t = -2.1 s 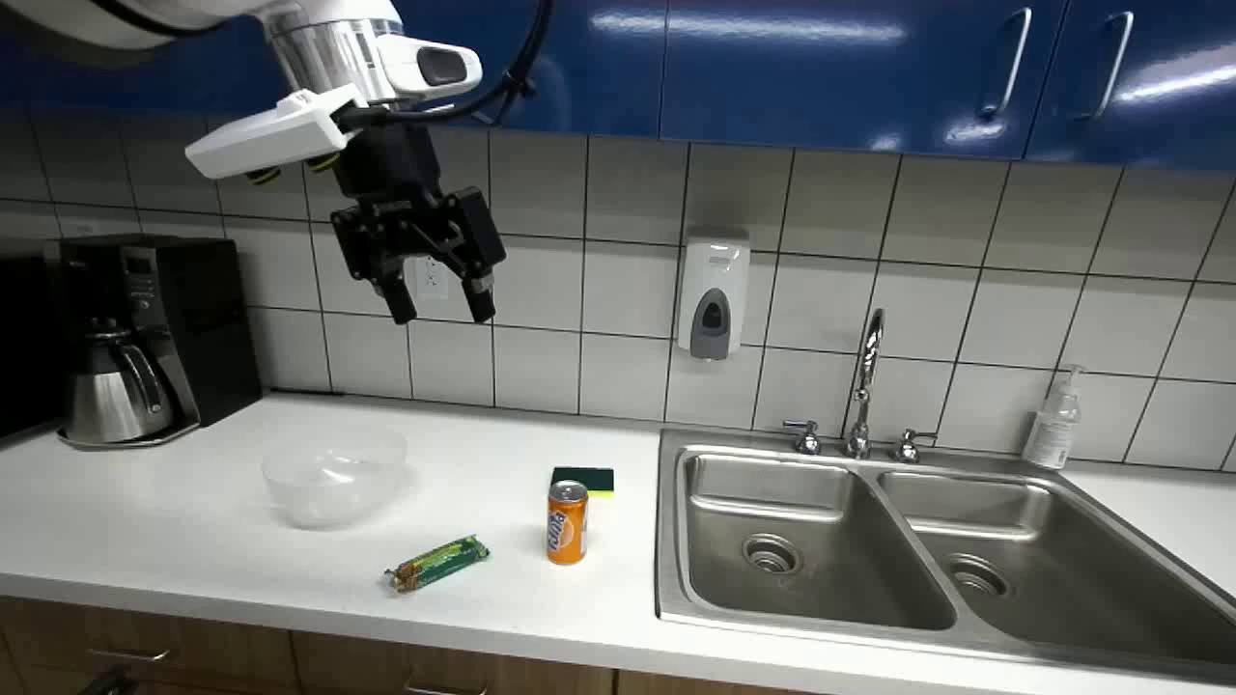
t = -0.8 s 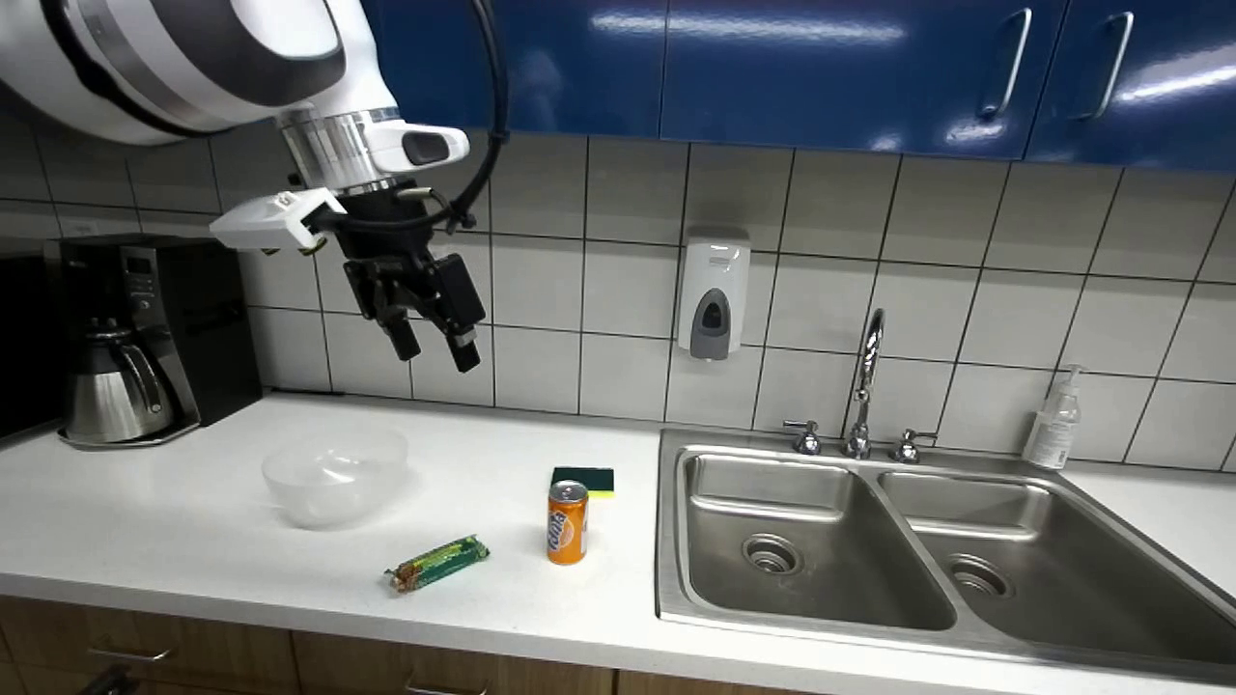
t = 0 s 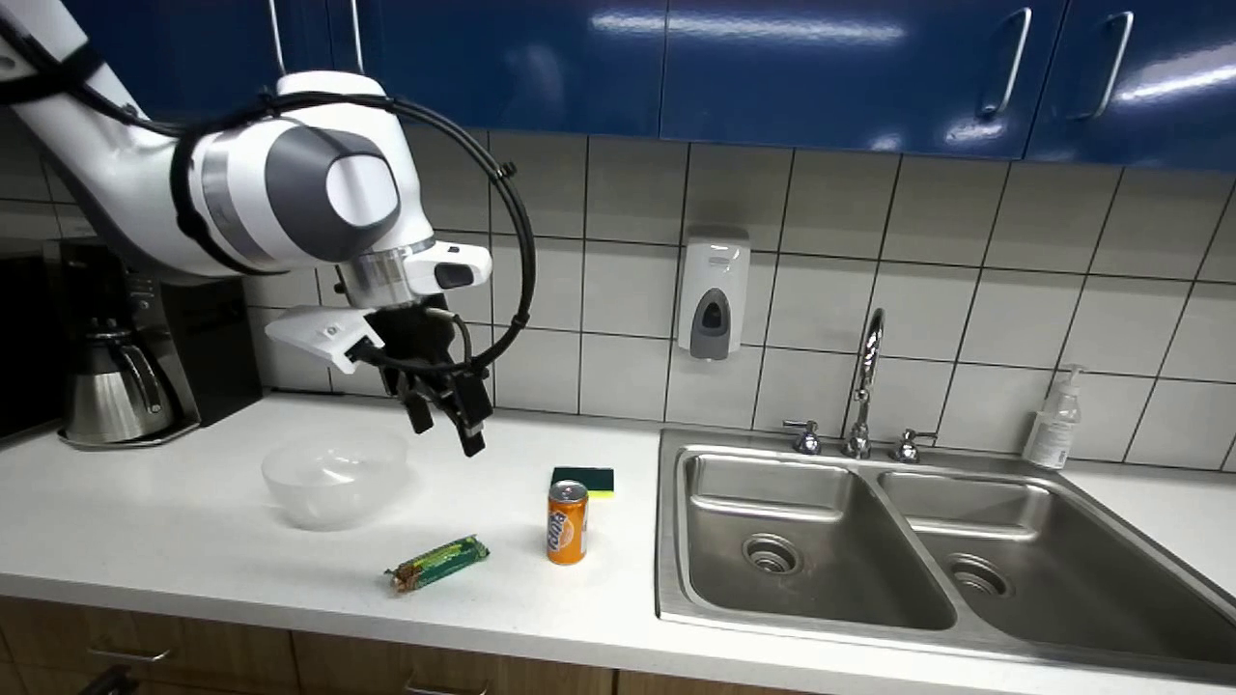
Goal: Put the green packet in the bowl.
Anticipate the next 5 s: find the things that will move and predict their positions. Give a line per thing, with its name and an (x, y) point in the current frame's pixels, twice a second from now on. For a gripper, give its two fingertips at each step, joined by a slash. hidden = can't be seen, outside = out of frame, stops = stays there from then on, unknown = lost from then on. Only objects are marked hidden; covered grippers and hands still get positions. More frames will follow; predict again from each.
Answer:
green snack packet: (436, 564) (436, 564) (436, 564) (436, 564) (436, 564) (436, 564) (436, 564) (436, 564) (436, 564) (446, 553) (456, 540)
gripper: (476, 448)/(425, 430) (477, 463)/(429, 446) (468, 476)/(423, 458) (452, 509)/(413, 488) (459, 531)/(423, 507) (462, 543)/(427, 519) (460, 550)/(426, 525) (457, 566)/(423, 540) (453, 574)/(425, 552) (447, 571)/(432, 559) (463, 554)/(448, 542)

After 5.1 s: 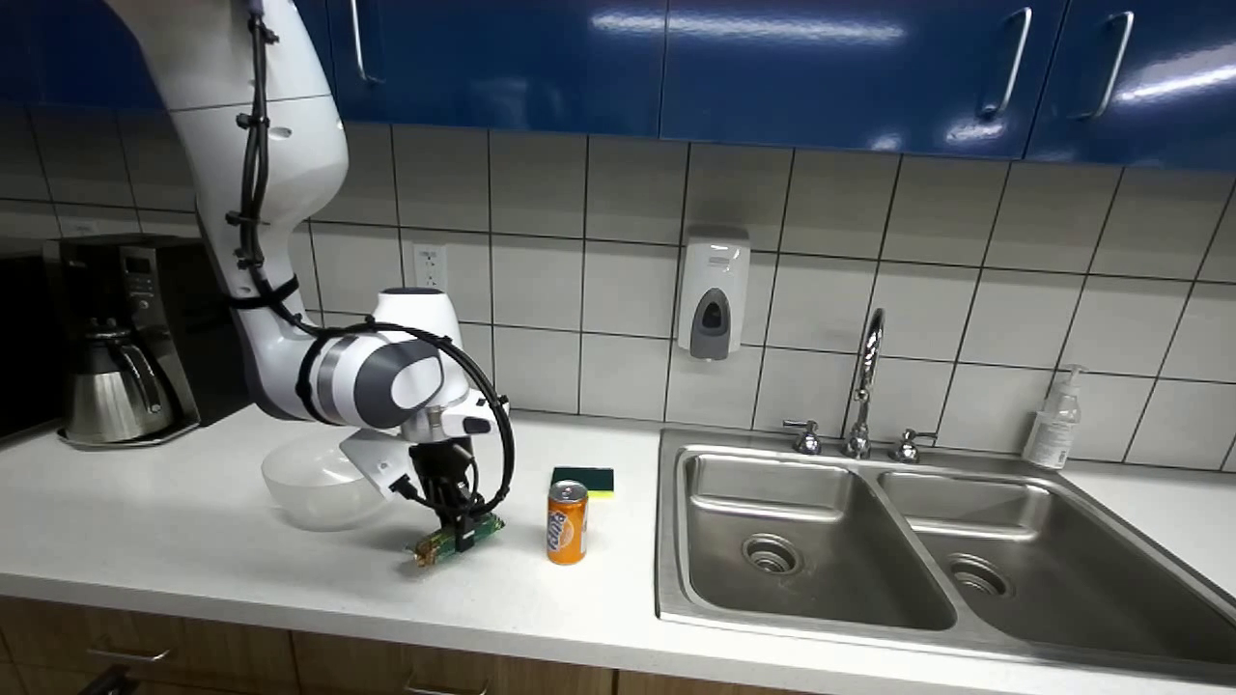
green snack packet: (458, 539) (452, 497) (438, 456) (406, 428) (367, 409) (333, 408) (303, 419) (320, 443) (332, 471) (342, 494) (342, 494)
gripper: (466, 548)/(451, 537) (465, 504)/(448, 496) (453, 460)/(435, 455) (423, 431)/(403, 429) (383, 409)/(361, 408) (335, 407)/(310, 407) (322, 423)/(295, 424) (341, 444)/(315, 445) (342, 452)/(306, 454) (356, 443)/(295, 446) (346, 428)/(282, 433)

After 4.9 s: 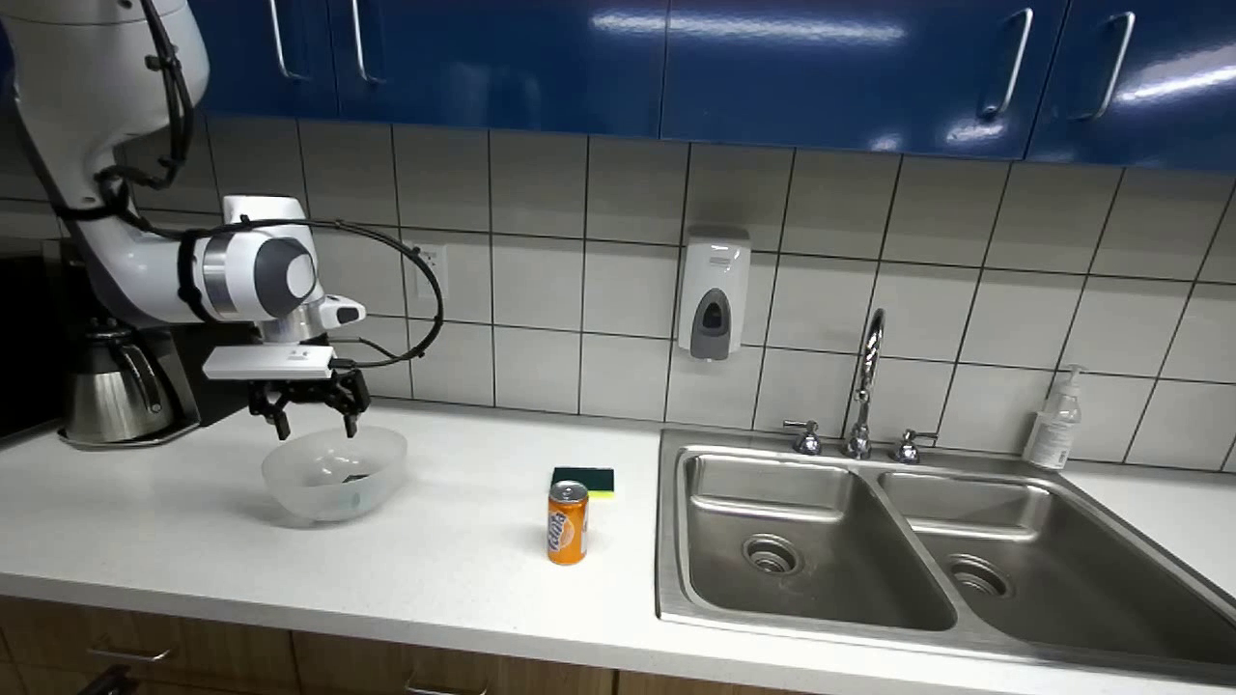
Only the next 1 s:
gripper: (351, 434)/(288, 438) (335, 415)/(266, 421) (323, 407)/(248, 415)

